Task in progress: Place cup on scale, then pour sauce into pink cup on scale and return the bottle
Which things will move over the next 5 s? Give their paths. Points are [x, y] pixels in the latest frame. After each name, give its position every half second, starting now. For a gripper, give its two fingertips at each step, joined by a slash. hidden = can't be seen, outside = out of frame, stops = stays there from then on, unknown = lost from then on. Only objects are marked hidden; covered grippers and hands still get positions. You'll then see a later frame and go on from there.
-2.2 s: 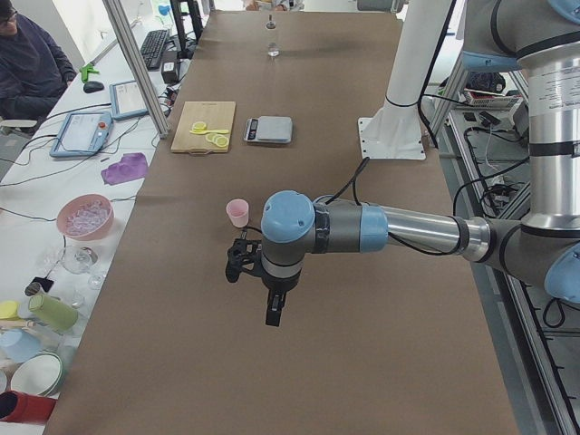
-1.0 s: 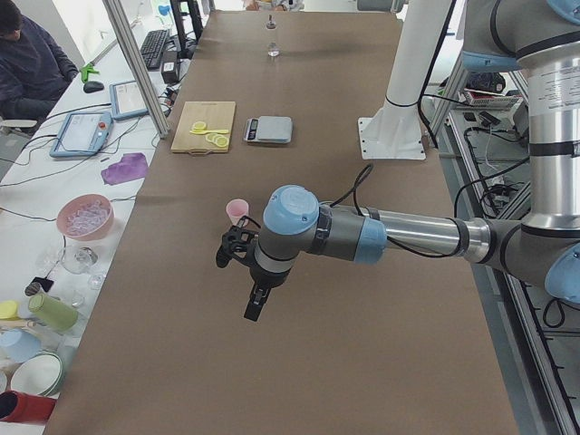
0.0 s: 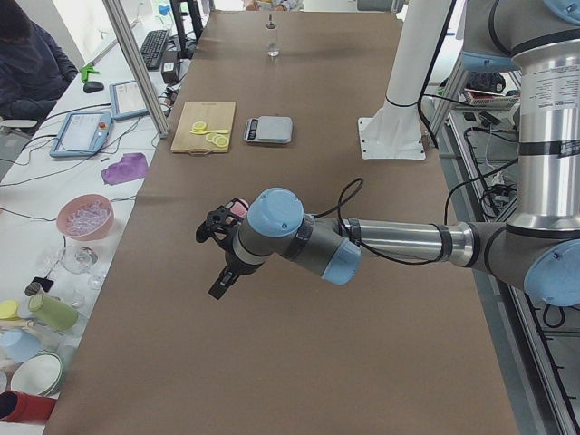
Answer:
pink cup: [237, 213] hidden hidden hidden [237, 213] [237, 213] [237, 212] [237, 211] [236, 208] [236, 204] [242, 179]
robot's left gripper: [217, 291]/[240, 263] [219, 256]/[241, 233] [233, 247]/[252, 226] [239, 253]/[257, 234] [245, 243]/[260, 226] [237, 232]/[252, 216] [235, 227]/[250, 212] [235, 225]/[250, 210] [236, 221]/[247, 209] [236, 217]/[247, 206] [232, 192]/[243, 182]
robot's right gripper: [285, 1]/outside [285, 3]/outside [289, 9]/[289, 2] [298, 14]/[298, 7] stops

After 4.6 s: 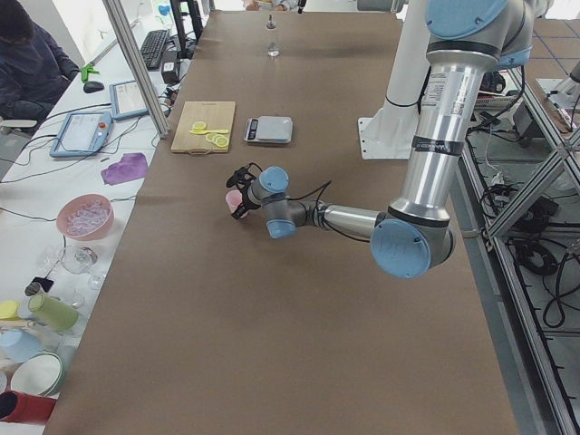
pink cup: [236, 203] [243, 173] [251, 143] [258, 125] [264, 118] [269, 116] [271, 116] stops
robot's left gripper: [235, 214]/[246, 204] [233, 186]/[245, 176] [247, 152]/[259, 144] [258, 129]/[269, 122] [264, 124]/[275, 117] [266, 126]/[277, 119] [268, 126]/[279, 119] [269, 127]/[279, 120] [270, 127]/[281, 119] [269, 124]/[284, 114] [270, 125]/[286, 115]

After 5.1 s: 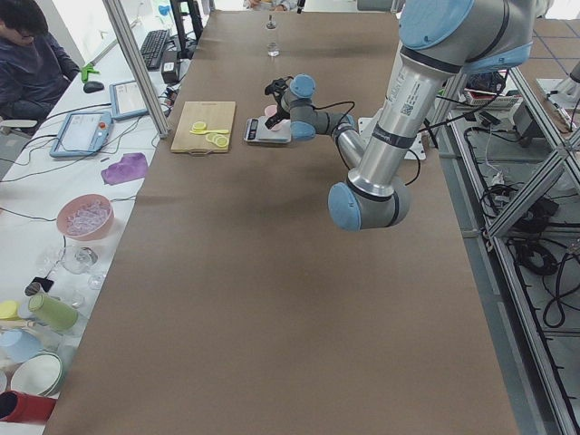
robot's left gripper: [269, 127]/[285, 117] [251, 156]/[267, 142] [218, 207]/[238, 190] [209, 258]/[228, 234] [242, 301]/[255, 272] [248, 304]/[260, 275] stops
robot's right gripper: [297, 14]/[298, 7] [297, 14]/[298, 7] [297, 13]/[297, 7] [297, 13]/[297, 7] [297, 14]/[297, 7] [297, 16]/[297, 9] [294, 22]/[295, 15] [292, 32]/[293, 24] [290, 37]/[290, 28] [285, 42]/[285, 33] [283, 45]/[282, 36]

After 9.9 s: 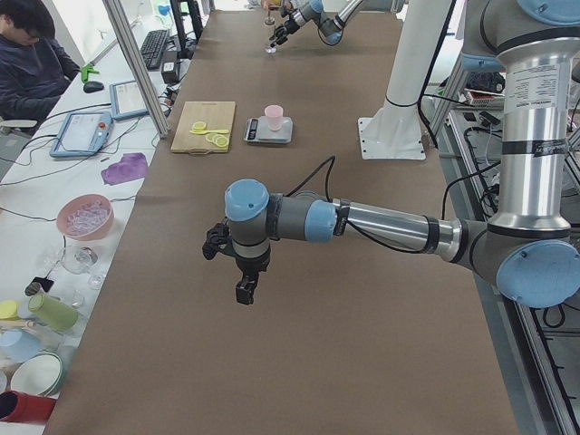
clear glass sauce bottle: [270, 34] [269, 33] [267, 32] [264, 32] [261, 32] [262, 42] [265, 54] [268, 64] [272, 70] [277, 75] [277, 75]
robot's left gripper: [249, 301]/[262, 272] [249, 301]/[262, 272] [249, 302]/[262, 272] [249, 302]/[262, 273] [251, 303]/[264, 274] [252, 305]/[265, 275] [254, 307]/[266, 277] [257, 309]/[268, 279] [259, 312]/[270, 281] [264, 315]/[274, 285] [265, 318]/[275, 287]
robot's right gripper: [270, 47]/[269, 42] [270, 46]/[269, 40] [268, 46]/[267, 40] [265, 44]/[263, 38] [261, 44]/[259, 38] [260, 57]/[258, 49] [265, 66]/[264, 57] [268, 78]/[266, 66] [274, 83]/[271, 70] [278, 83]/[274, 69] [280, 80]/[275, 67]

